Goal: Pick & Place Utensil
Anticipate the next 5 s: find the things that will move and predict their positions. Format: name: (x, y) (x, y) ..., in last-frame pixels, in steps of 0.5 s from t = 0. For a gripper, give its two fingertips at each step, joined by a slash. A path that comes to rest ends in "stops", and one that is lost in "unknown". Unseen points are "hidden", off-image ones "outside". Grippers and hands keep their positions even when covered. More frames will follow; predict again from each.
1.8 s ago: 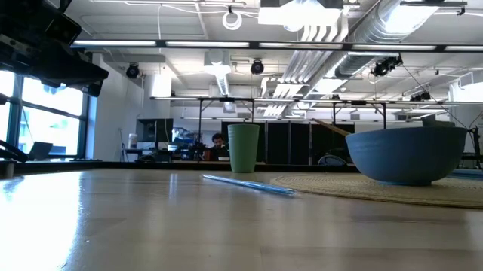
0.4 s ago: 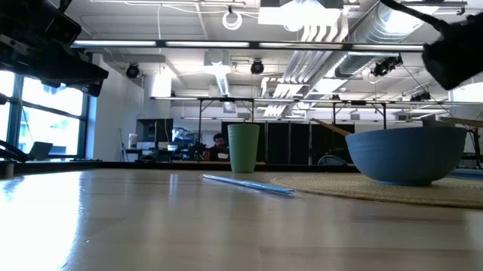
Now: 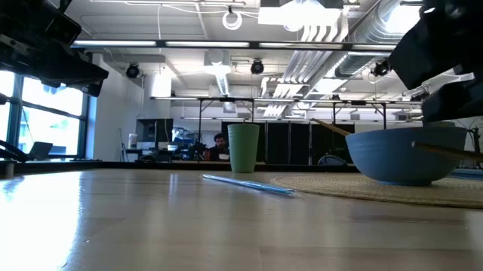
gold spoon: (474, 157) (445, 178) (431, 195) (437, 207) (439, 209) (439, 209) (439, 209) (439, 209) (439, 209) (438, 207) (436, 204)
robot's right gripper: outside outside (462, 205)/(452, 204) (478, 195)/(456, 195) (479, 71)/(464, 84) (469, 106)/outside outside outside outside outside outside

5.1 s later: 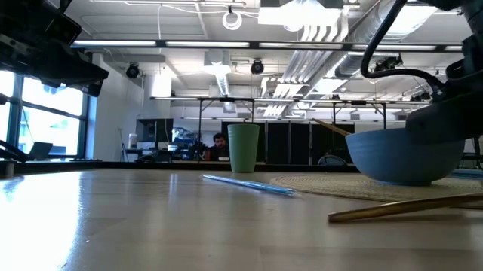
gold spoon: (435, 203) (425, 200) (414, 196) (407, 195) (407, 195) (407, 195) (419, 198) (425, 196) (424, 195) (423, 192) (423, 168)
robot's right gripper: outside outside outside (458, 176)/(462, 176) (403, 174)/(429, 174) (394, 190)/(422, 191) (399, 192)/(416, 192) (405, 191)/(409, 191) (398, 190)/(408, 190) (420, 207)/(438, 208) (440, 212)/(444, 212)

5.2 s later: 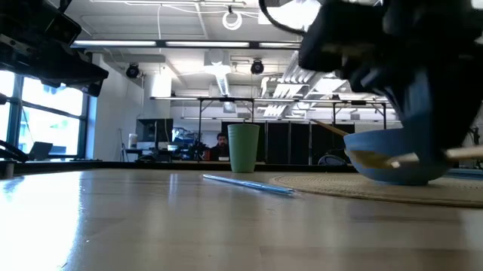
gold spoon: (423, 157) (423, 48) (429, 66) (415, 77) (408, 88) (411, 99) (412, 108) (416, 120) (415, 120) (420, 123) (429, 129)
robot's right gripper: (426, 165)/(433, 166) (413, 55)/(415, 55) (440, 68)/(441, 68) (424, 79)/(424, 79) (411, 94)/(411, 94) (420, 100)/(420, 101) (438, 114)/(437, 114) (424, 123)/(424, 123) (427, 123)/(426, 123) (428, 122)/(428, 122) (441, 132)/(441, 132)

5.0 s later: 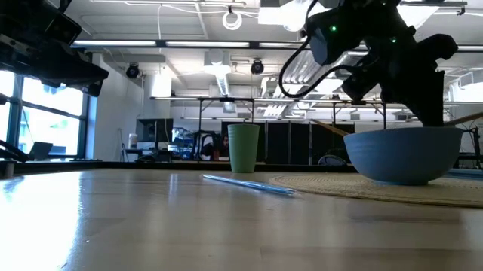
gold spoon: (429, 129) (434, 140) stops
robot's right gripper: (441, 132)/(441, 132) (453, 148)/(452, 148) (439, 144)/(436, 144) (423, 135)/(421, 134) (348, 88)/(348, 89) (275, 62)/(278, 65) (242, 105)/(255, 105) (240, 137)/(260, 138) (239, 140)/(260, 140) (234, 146)/(255, 148) (233, 139)/(251, 140)

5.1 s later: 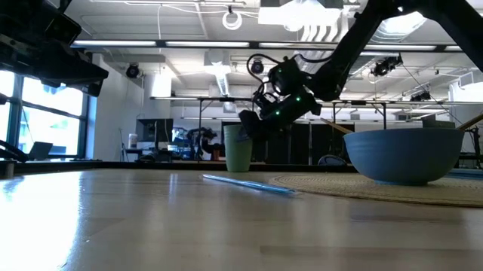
green cup: (239, 148) (237, 148) (235, 148) (235, 147) (229, 143) (216, 135) (209, 134) (211, 142) (213, 144) stops
robot's right gripper: (233, 139)/(251, 140) (231, 139)/(248, 141) (230, 135)/(246, 136) (229, 129)/(245, 132) (227, 127)/(243, 130) (212, 107)/(228, 112) (201, 108)/(222, 112) (202, 120)/(226, 123) (202, 122)/(230, 125) (203, 126)/(229, 130) (199, 129)/(224, 136)

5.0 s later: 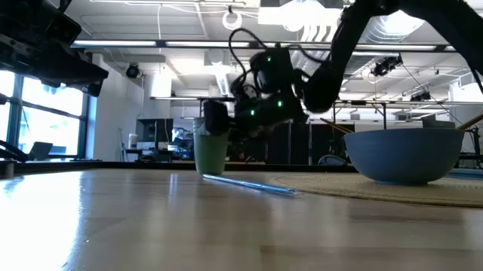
green cup: (211, 145) (208, 145) (209, 145) (210, 145) (222, 113) (263, 67) (338, 46) (371, 59) (397, 90) (395, 109) (389, 123)
robot's right gripper: (199, 129)/(224, 136) (197, 137)/(222, 144) (192, 136)/(218, 141) (194, 136)/(218, 141) (189, 95)/(213, 100) (243, 65)/(267, 59) (317, 46)/(343, 40) (352, 64)/(376, 56) (381, 92)/(406, 87) (380, 112)/(398, 114) (370, 129)/(391, 132)

